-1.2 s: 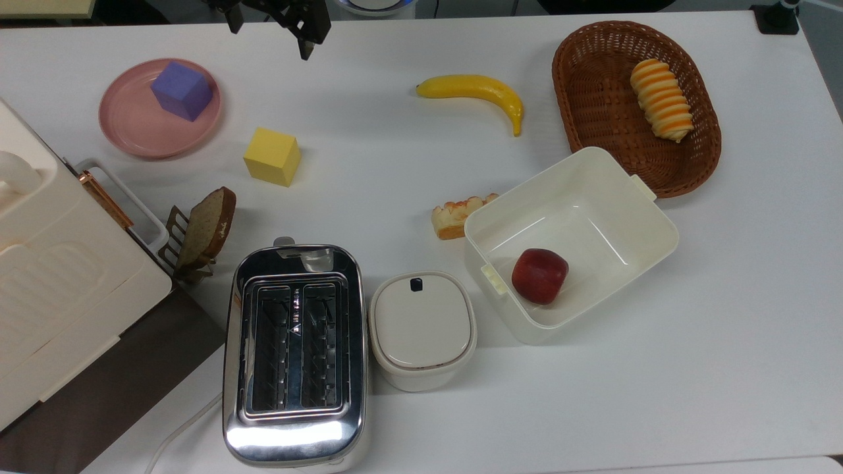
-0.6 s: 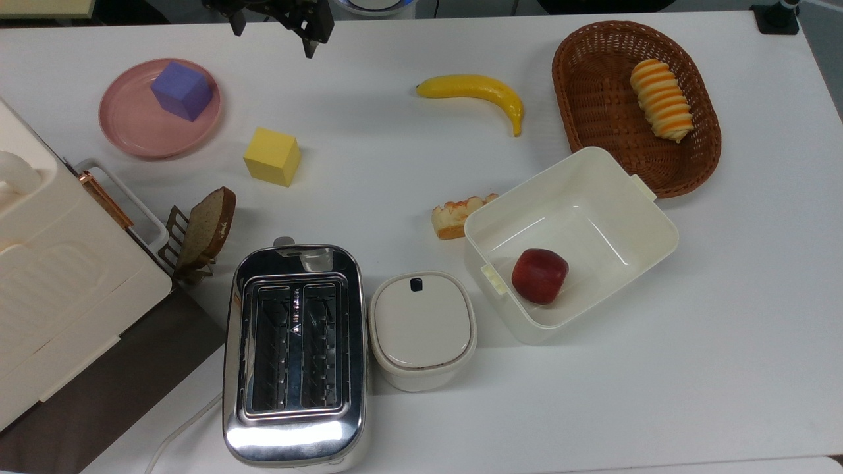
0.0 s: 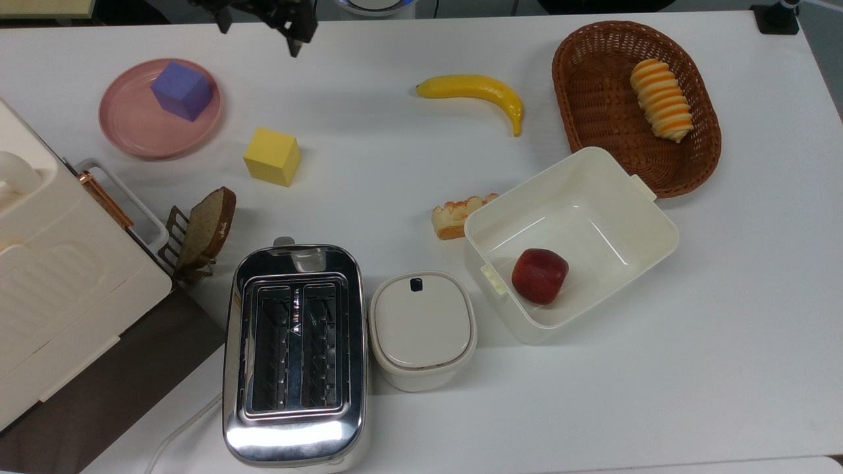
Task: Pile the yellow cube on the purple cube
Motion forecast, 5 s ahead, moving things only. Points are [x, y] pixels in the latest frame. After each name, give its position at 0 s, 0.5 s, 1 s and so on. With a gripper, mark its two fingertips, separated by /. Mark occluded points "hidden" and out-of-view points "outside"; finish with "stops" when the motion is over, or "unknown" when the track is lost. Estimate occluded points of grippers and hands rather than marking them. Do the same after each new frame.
yellow cube: [273, 157] [273, 157] [273, 157] [275, 159] [271, 157] [271, 157] [277, 158] [280, 159] [263, 154] [207, 98] [172, 72]
gripper: [228, 28]/[291, 51] [226, 90]/[281, 113] [250, 130]/[301, 150] [257, 143]/[298, 159] [249, 141]/[290, 155] [238, 131]/[293, 149] [239, 137]/[293, 153] [256, 150]/[308, 164] [245, 144]/[282, 154] [188, 87]/[228, 92] [151, 60]/[190, 63]

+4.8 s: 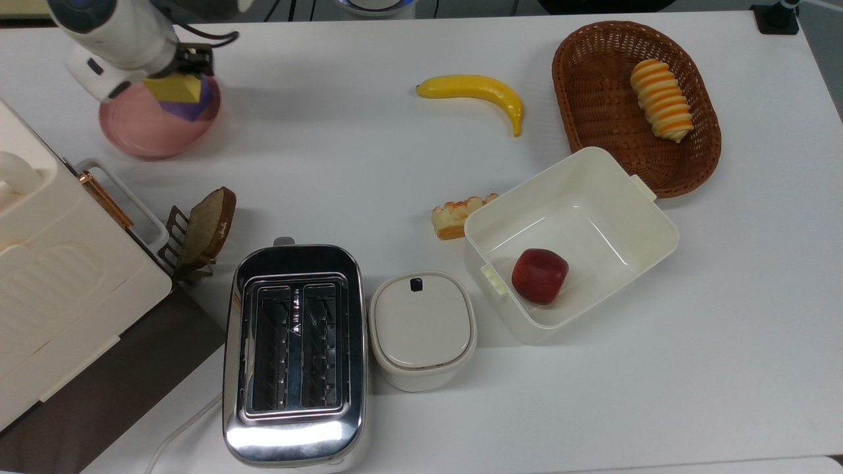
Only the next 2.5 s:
gripper: [159, 68]/[199, 70] [152, 57]/[191, 58] [143, 55]/[199, 57] [110, 23]/[174, 29] [168, 14]/[232, 21] [269, 34]/[339, 37]

